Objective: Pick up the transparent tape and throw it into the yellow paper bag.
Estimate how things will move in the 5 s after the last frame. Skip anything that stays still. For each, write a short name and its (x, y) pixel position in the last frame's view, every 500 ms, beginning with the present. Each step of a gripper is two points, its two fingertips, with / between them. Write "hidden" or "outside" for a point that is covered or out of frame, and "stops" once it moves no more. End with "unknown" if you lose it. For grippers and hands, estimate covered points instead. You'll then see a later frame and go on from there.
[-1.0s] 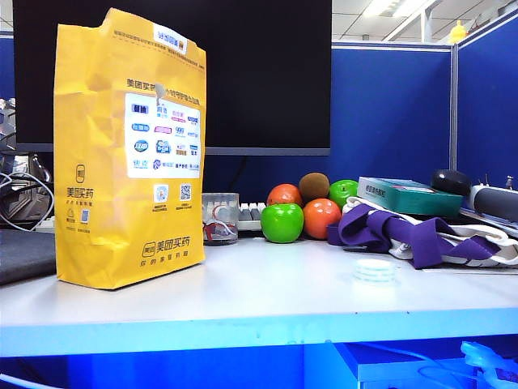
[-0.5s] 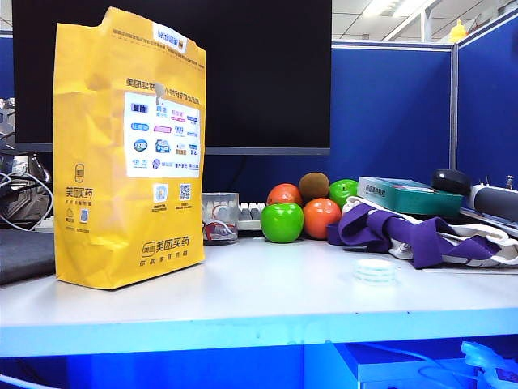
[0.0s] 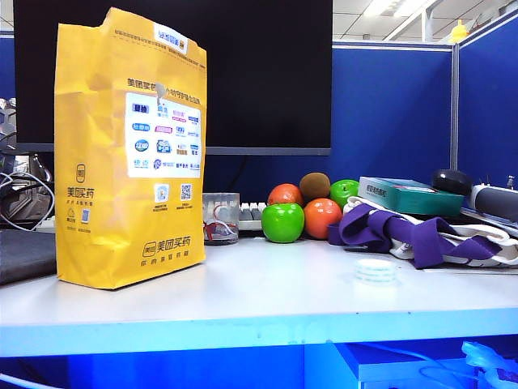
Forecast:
transparent tape roll: (376, 271) (376, 271) (376, 271) (376, 271) (376, 271) (376, 271) (376, 271) (377, 271) (378, 264) (335, 171) (299, 81)
robot's left gripper: outside outside outside (213, 64)/(252, 53) (245, 80)/(284, 67) (249, 74)/(290, 56) (244, 88)/(284, 70) (241, 95)/(281, 77) (241, 96)/(280, 77) (234, 11)/outside outside
robot's right gripper: outside (420, 80)/(468, 113) (390, 155)/(434, 180) (372, 195)/(417, 217) (362, 228)/(410, 237) (346, 269)/(393, 274) (338, 278)/(384, 274) (348, 284)/(394, 278) (369, 284)/(391, 280) (320, 165)/(339, 167) (258, 38)/(274, 54)

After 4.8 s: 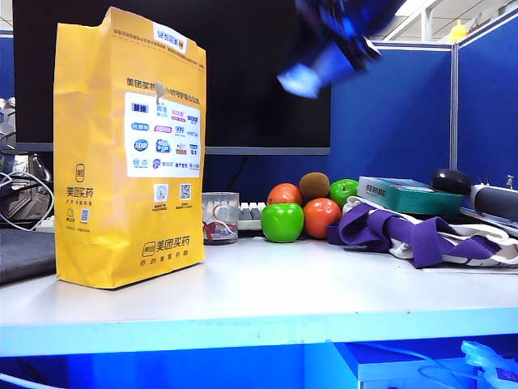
transparent tape roll: (299, 81) hidden hidden (151, 5) hidden hidden hidden hidden hidden hidden hidden
robot's right gripper: (287, 88)/(305, 97) outside outside outside outside outside outside outside outside (422, 6)/(472, 39) (442, 4)/(492, 37)

